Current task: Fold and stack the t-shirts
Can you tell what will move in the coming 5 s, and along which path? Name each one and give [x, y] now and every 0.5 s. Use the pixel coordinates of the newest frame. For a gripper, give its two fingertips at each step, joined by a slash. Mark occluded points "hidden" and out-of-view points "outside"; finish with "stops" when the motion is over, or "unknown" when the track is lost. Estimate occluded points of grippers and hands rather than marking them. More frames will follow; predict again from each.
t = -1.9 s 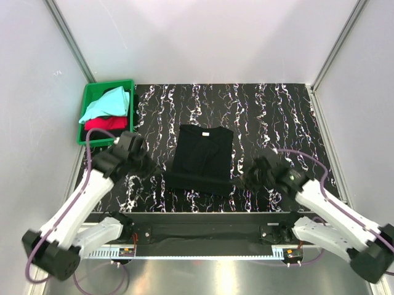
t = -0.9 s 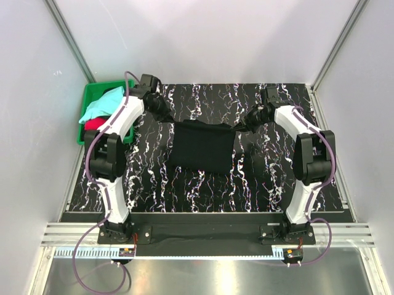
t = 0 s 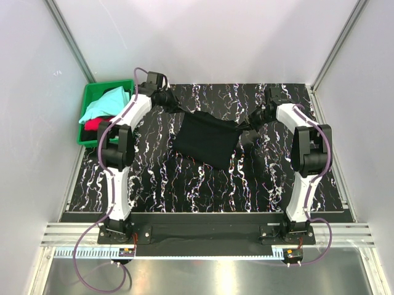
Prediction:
black t-shirt: [206, 140] [207, 143] [207, 149] [205, 164] [205, 163] [205, 162] [205, 156] [205, 146] stops
robot's left gripper: [185, 110]/[185, 110] [174, 130]/[174, 130] [162, 166]/[162, 166] [158, 195]/[158, 195] [156, 200]/[156, 200] [167, 156]/[167, 156] [181, 124]/[181, 124] [177, 116]/[182, 113] [179, 112]/[182, 111] [200, 127]/[200, 127] [192, 118]/[192, 118]
robot's right gripper: [237, 129]/[237, 129] [230, 143]/[230, 143] [227, 176]/[227, 176] [235, 203]/[235, 203] [240, 209]/[240, 209] [239, 169]/[239, 169] [241, 140]/[241, 140] [242, 120]/[247, 128] [231, 120]/[234, 123] [222, 125]/[222, 125] [233, 123]/[233, 123]

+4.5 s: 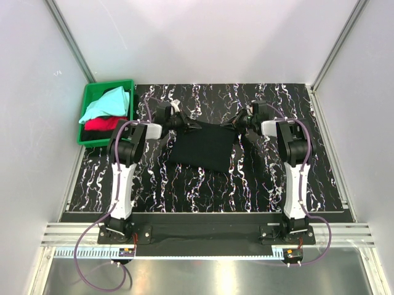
robot's left gripper: [200, 127]/[200, 127] [192, 118]/[192, 118] [182, 106]/[189, 101] [189, 146]/[192, 144] [174, 146]/[180, 144] [173, 157]/[177, 154] [161, 152]/[169, 149] [158, 168]/[166, 165] [157, 169]/[166, 166] [159, 167]/[167, 163] [159, 165]/[168, 161]
robot's right gripper: [222, 125]/[222, 125] [233, 123]/[233, 123] [247, 112]/[248, 114] [206, 145]/[207, 147] [224, 148]/[226, 150] [196, 158]/[198, 160] [225, 151]/[232, 159] [223, 133]/[232, 140] [224, 132]/[230, 137] [221, 133]/[226, 137] [224, 136]/[224, 137]

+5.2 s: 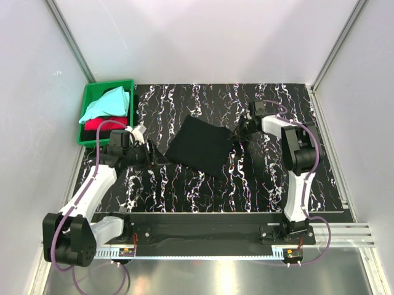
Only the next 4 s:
black t-shirt: [201, 146] [239, 146] [275, 123] [291, 109] [294, 106] stops
robot's left gripper: [160, 165]/[168, 162] [163, 166]/[171, 163] [165, 163]/[173, 160] [167, 156]/[175, 151] [174, 155]/[181, 151] [175, 156]/[183, 151] [176, 163]/[186, 160] [177, 181]/[186, 177] unknown
robot's right gripper: [230, 139]/[230, 140] [269, 138]/[270, 138] [293, 107]/[294, 107] [309, 95]/[309, 95] [309, 93]/[309, 93] [307, 91]/[319, 95] [309, 77]/[328, 87] [263, 134]/[276, 148] unknown

